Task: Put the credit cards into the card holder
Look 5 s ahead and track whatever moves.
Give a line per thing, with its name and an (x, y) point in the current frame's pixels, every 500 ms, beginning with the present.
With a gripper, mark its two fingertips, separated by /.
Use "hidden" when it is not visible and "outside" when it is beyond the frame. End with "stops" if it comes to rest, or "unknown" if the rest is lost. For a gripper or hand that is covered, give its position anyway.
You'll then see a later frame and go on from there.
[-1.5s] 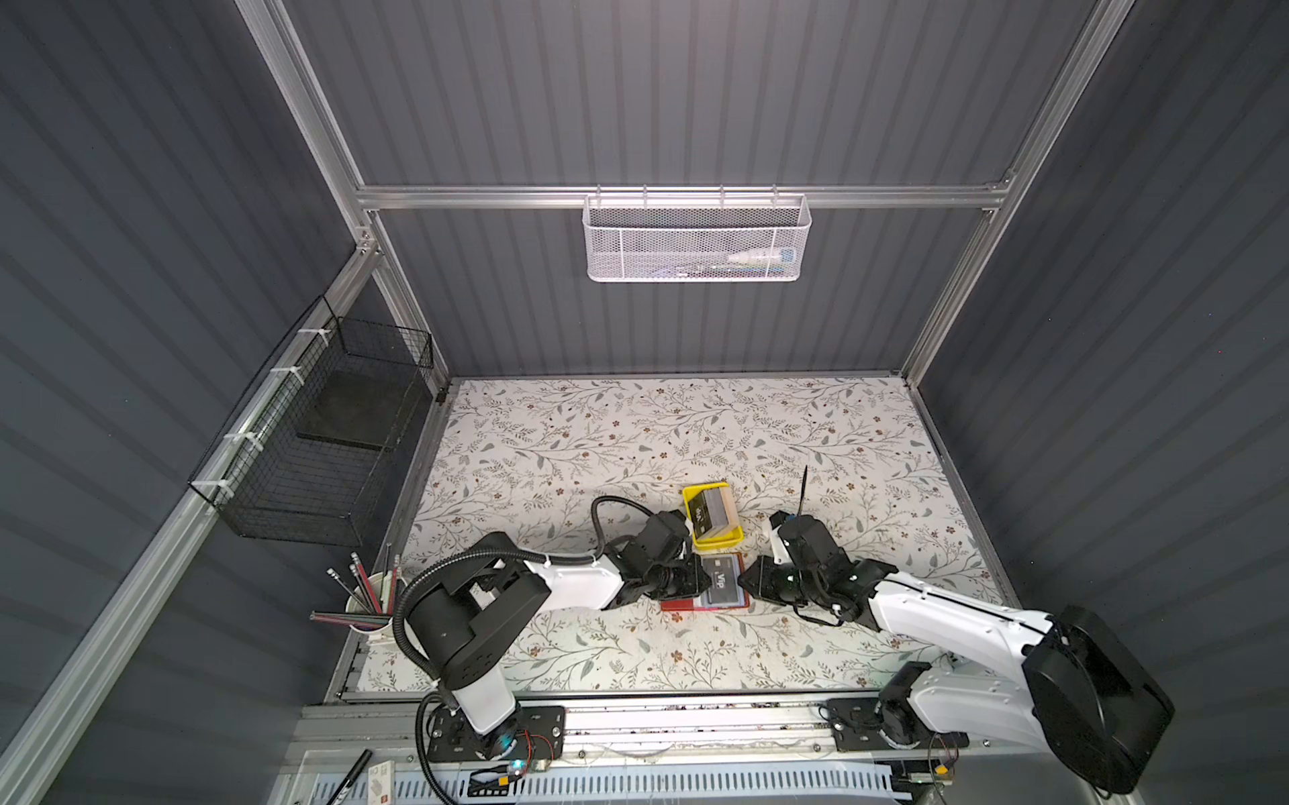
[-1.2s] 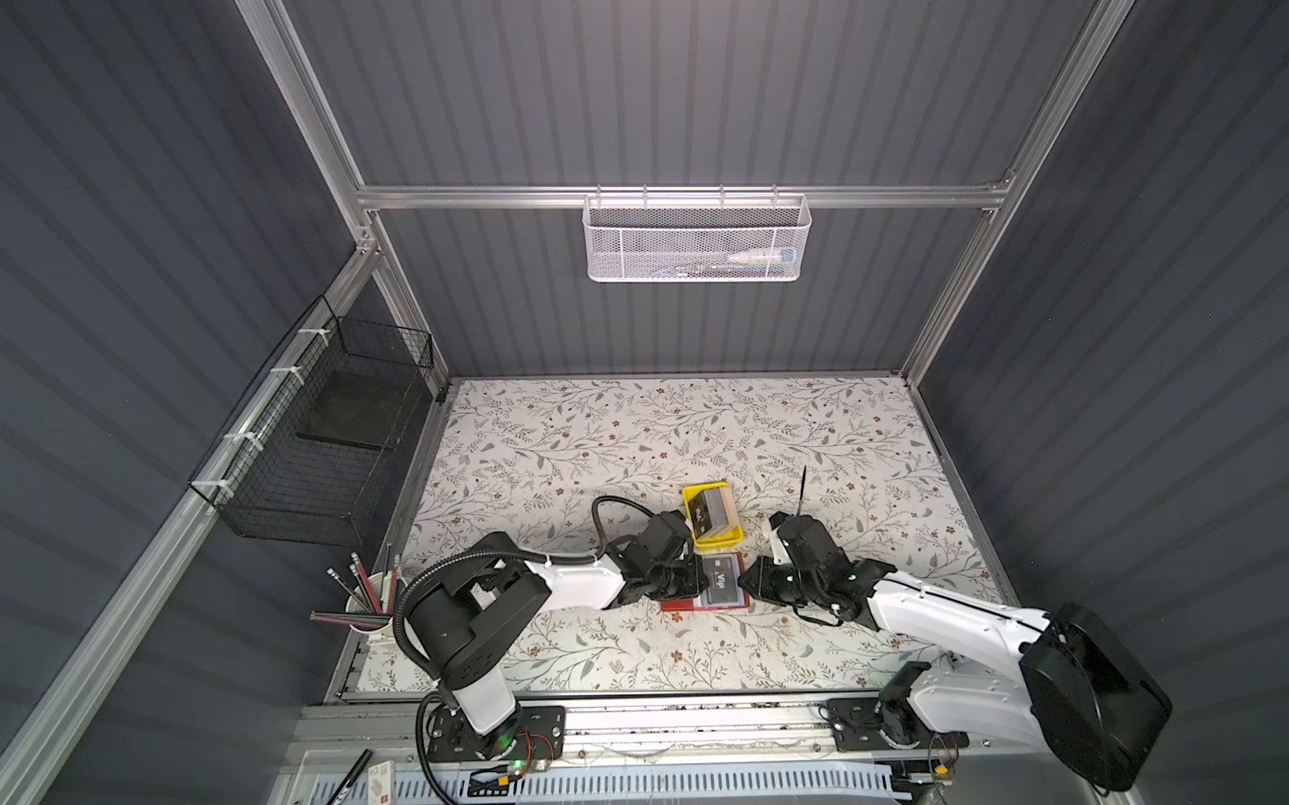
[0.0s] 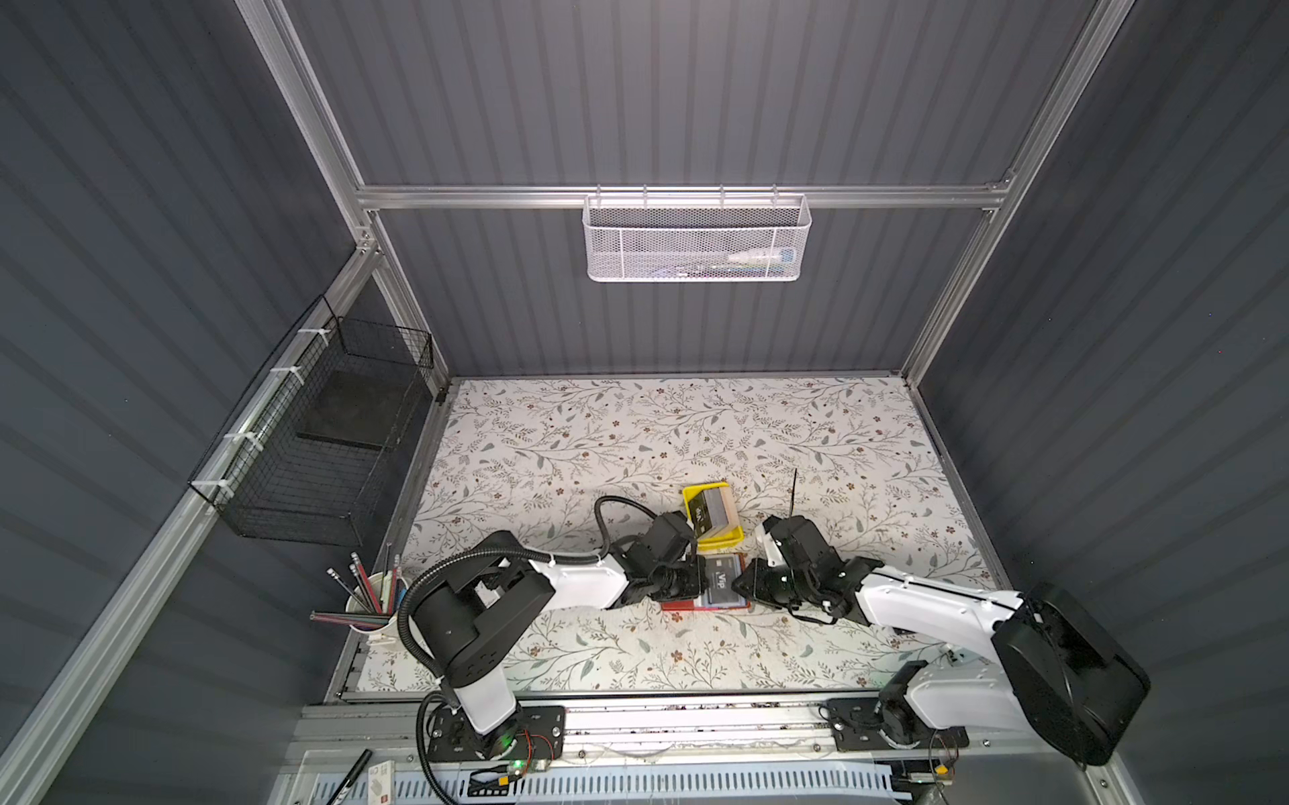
black credit card: (719, 580) (719, 580) (719, 580) (719, 579) (718, 578) (711, 578) (698, 579) (689, 580) stops
robot's left gripper: (707, 585)/(707, 585) (707, 585)/(707, 585) (707, 585)/(707, 585) (708, 584)/(708, 584) (705, 584)/(708, 584) (693, 578)/(698, 578) (669, 568)/(675, 567) (658, 566)/(666, 565) (663, 576)/(671, 575) (687, 542)/(696, 542) (696, 522)/(703, 522)
robot's right gripper: (732, 587)/(739, 589) (733, 587)/(741, 590) (732, 587)/(738, 589) (726, 585)/(733, 586) (721, 583)/(730, 585) (716, 583)/(728, 585) (701, 581)/(715, 582) (677, 579)/(693, 579) (694, 569)/(711, 569) (729, 537)/(761, 540) (719, 513)/(760, 516)

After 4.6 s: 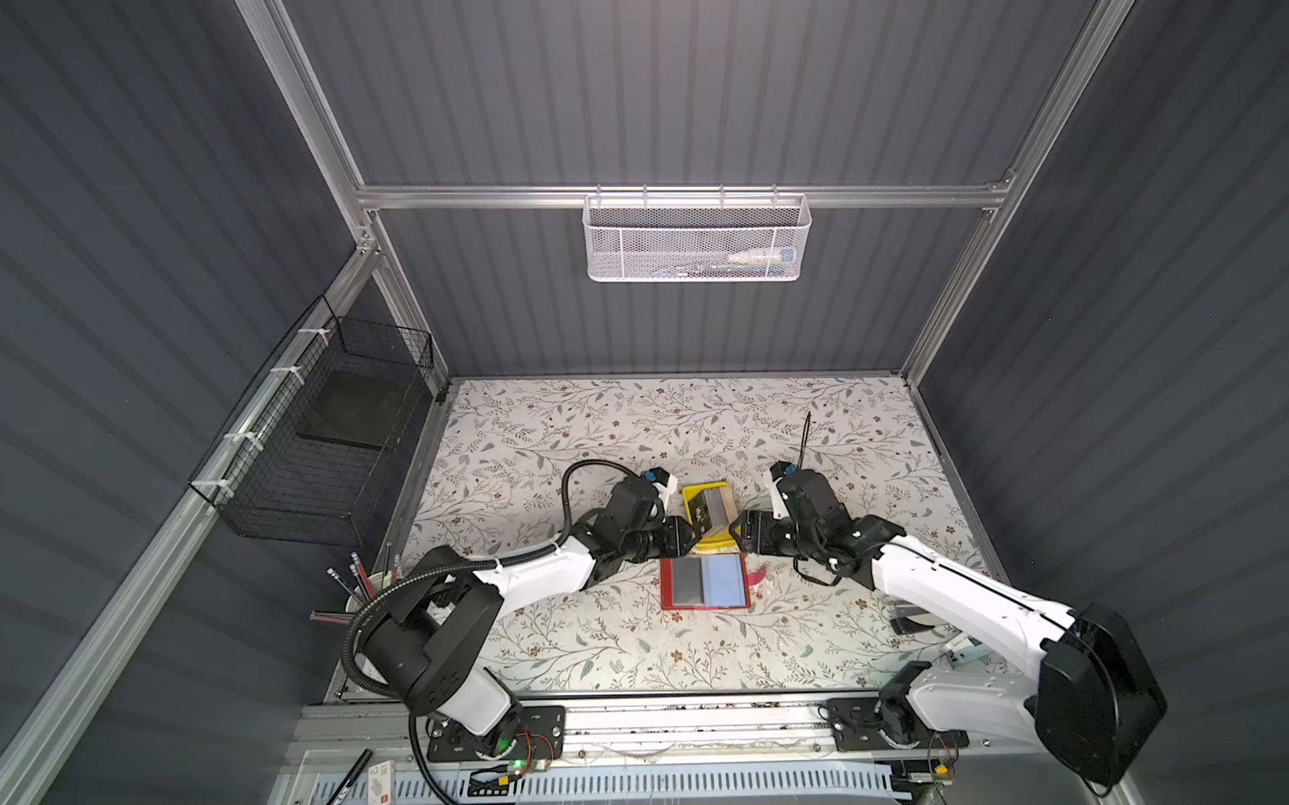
robot's left gripper: (691, 535)/(699, 534) (696, 521)/(702, 520) (695, 516)/(698, 516) stops
robot's right gripper: (730, 529)/(764, 532) (717, 513)/(757, 516) (707, 511)/(747, 514) (704, 514)/(744, 516) (703, 514)/(743, 515) (705, 517)/(745, 518) (708, 508)/(748, 510) (711, 508)/(751, 509) (716, 497)/(736, 501) (716, 506)/(727, 509) (710, 513)/(718, 515)

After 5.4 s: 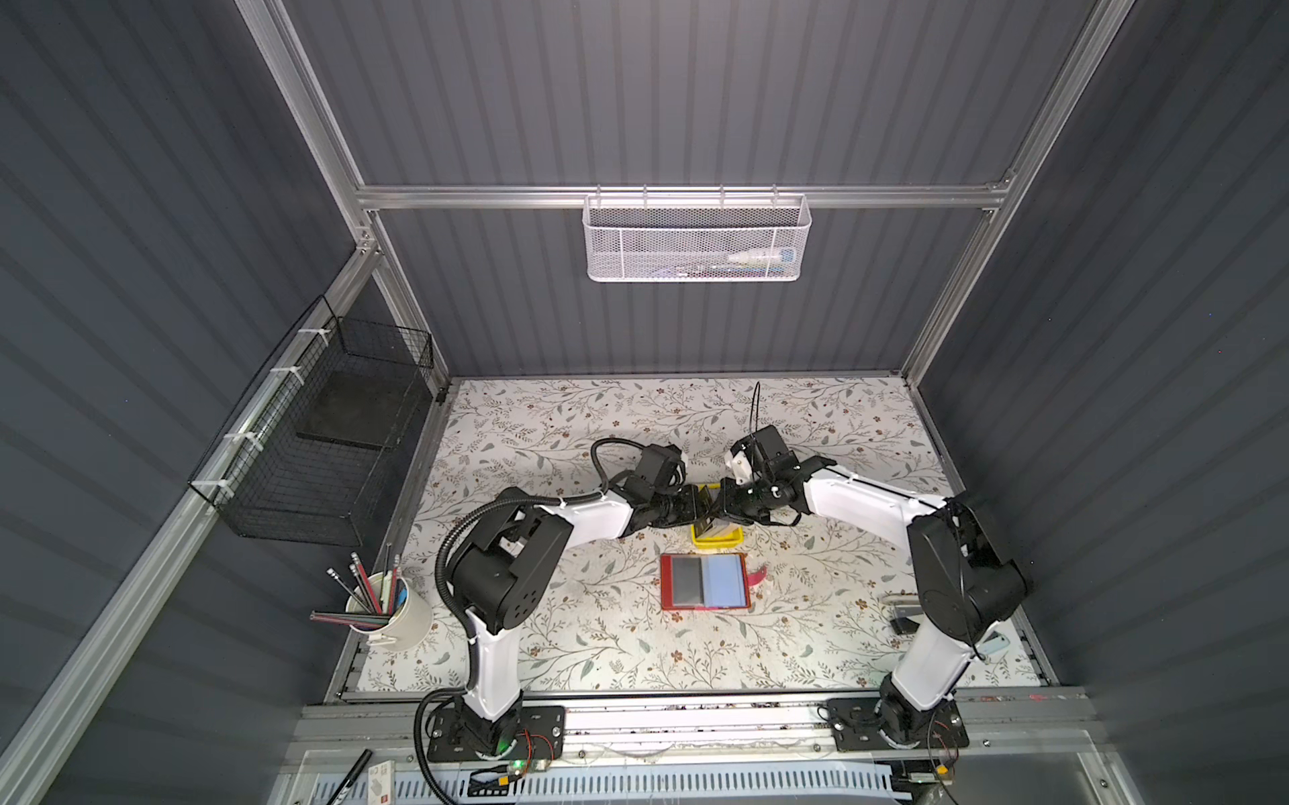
black credit card: (711, 505) (712, 504) (713, 503) (719, 511) (730, 518) (732, 523) (725, 521) (723, 521) (723, 523) (719, 529) (710, 541)
robot's left gripper: (703, 511)/(706, 510) (703, 511)/(706, 510) (696, 511)/(702, 510) (688, 527)/(698, 526) (685, 534)/(694, 531) (695, 529)/(701, 526) (706, 528)/(708, 525) (710, 524)/(710, 523) (714, 525)/(714, 525) (711, 530)/(711, 530) (698, 538)/(698, 538)
robot's right gripper: (708, 513)/(713, 515) (710, 514)/(712, 514) (716, 510)/(716, 510) (731, 524)/(732, 524) (745, 535)/(745, 536) (748, 545)/(748, 545) (738, 537)/(738, 537) (737, 539)/(737, 540) (737, 542)/(738, 542) (741, 548)/(745, 551) (744, 561)/(755, 565)

